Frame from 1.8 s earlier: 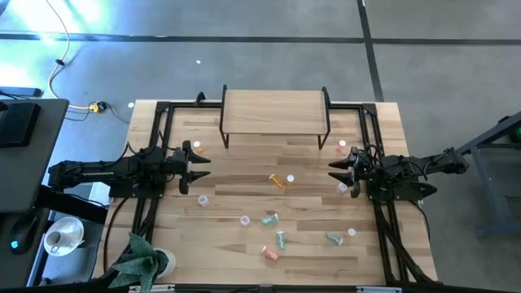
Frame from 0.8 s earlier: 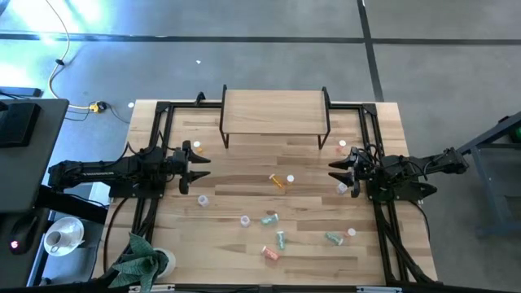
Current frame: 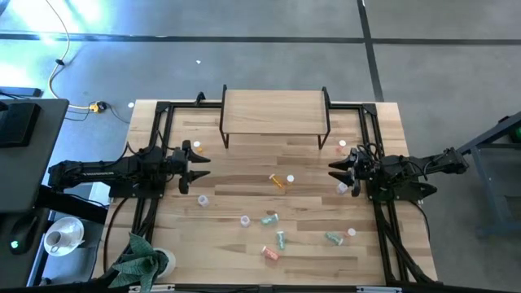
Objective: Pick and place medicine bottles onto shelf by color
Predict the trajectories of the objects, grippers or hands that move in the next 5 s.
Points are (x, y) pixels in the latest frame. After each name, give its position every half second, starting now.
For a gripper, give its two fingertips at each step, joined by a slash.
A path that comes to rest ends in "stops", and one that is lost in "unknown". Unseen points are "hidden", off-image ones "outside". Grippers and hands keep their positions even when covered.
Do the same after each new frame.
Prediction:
white medicine bottle: (342, 188) (342, 188) (342, 188) (342, 188) (342, 188) hidden hidden hidden hidden hidden (308, 158)
robot's right gripper: (328, 173)/(328, 166) (329, 167)/(329, 160) (335, 157)/(335, 150) (323, 166)/(326, 159) (325, 175)/(331, 168) (335, 186)/(343, 182) (339, 187)/(348, 183) (339, 188)/(348, 184) (338, 189)/(346, 186) (334, 189)/(339, 187) (306, 154)/(312, 151)

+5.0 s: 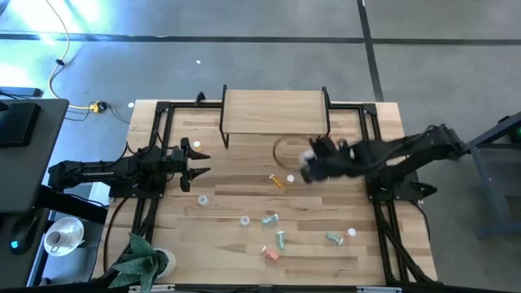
white medicine bottle: (308, 158) (321, 86) hidden hidden hidden hidden (304, 103) stops
robot's right gripper: (306, 154)/(312, 151) (321, 85)/(328, 84) (315, 82)/(322, 82) (310, 93)/(316, 92) (304, 101)/(310, 99) (303, 103)/(309, 101) (302, 103)/(311, 99) (302, 100)/(312, 95) (302, 118)/(309, 110) (317, 135)/(325, 128) (299, 159)/(305, 151)

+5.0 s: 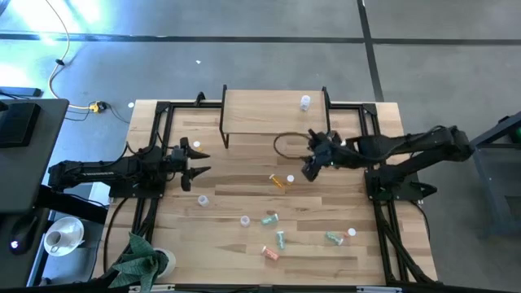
orange medicine bottle: (198, 147) (198, 147) hidden hidden hidden hidden hidden hidden hidden (229, 89) hidden
robot's left gripper: (210, 156)/(211, 167) (193, 133)/(200, 141) (192, 132)/(200, 137) (192, 136)/(201, 141) (192, 139)/(201, 143) (192, 142)/(201, 146) (193, 143)/(199, 146) (195, 144)/(199, 146) (195, 116)/(200, 119) (212, 87)/(217, 91) (234, 93)/(238, 97)
robot's right gripper: (299, 159)/(305, 151) (289, 170)/(294, 161) stops

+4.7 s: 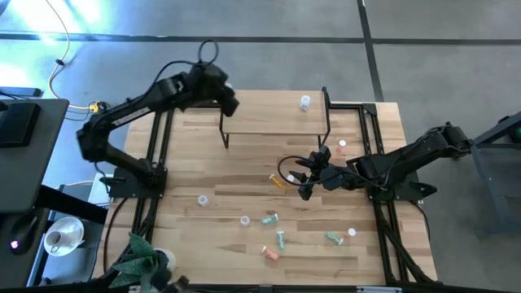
orange medicine bottle: (229, 89) hidden hidden hidden hidden hidden hidden hidden hidden (239, 101) (239, 101)
robot's left gripper: (227, 86)/(231, 91) (234, 95)/(238, 99) (236, 99)/(239, 103) (233, 97)/(236, 101) (237, 98)/(240, 102) (236, 97)/(240, 102) (235, 93)/(241, 101) (226, 91)/(232, 99) (232, 108)/(236, 118) (241, 134)/(243, 144) (243, 145)/(245, 154)
robot's right gripper: (290, 172)/(295, 163) (290, 172)/(296, 163) (290, 172)/(296, 163) (290, 172)/(296, 163) (290, 172)/(296, 163) (290, 172)/(296, 163) (290, 172)/(296, 163) (291, 172)/(296, 163) (291, 171)/(297, 162) (296, 158)/(303, 150) (322, 133)/(330, 128)

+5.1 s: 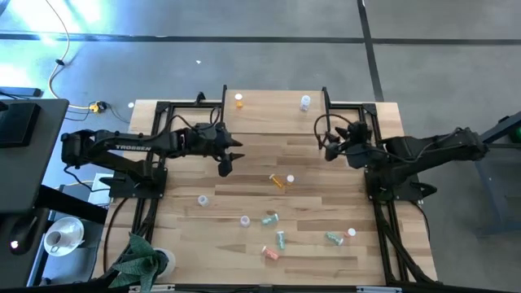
pink medicine bottle: (341, 147) hidden hidden hidden hidden hidden hidden (340, 147) (340, 147) hidden (339, 107)
robot's right gripper: (327, 132)/(335, 129) (341, 135)/(350, 134) (346, 142)/(356, 142) (340, 145)/(349, 145) (339, 145)/(348, 145) (338, 143)/(347, 143) (338, 143)/(347, 143) (338, 144)/(347, 144) (340, 144)/(345, 144) (342, 138)/(346, 138) (341, 110)/(346, 109)

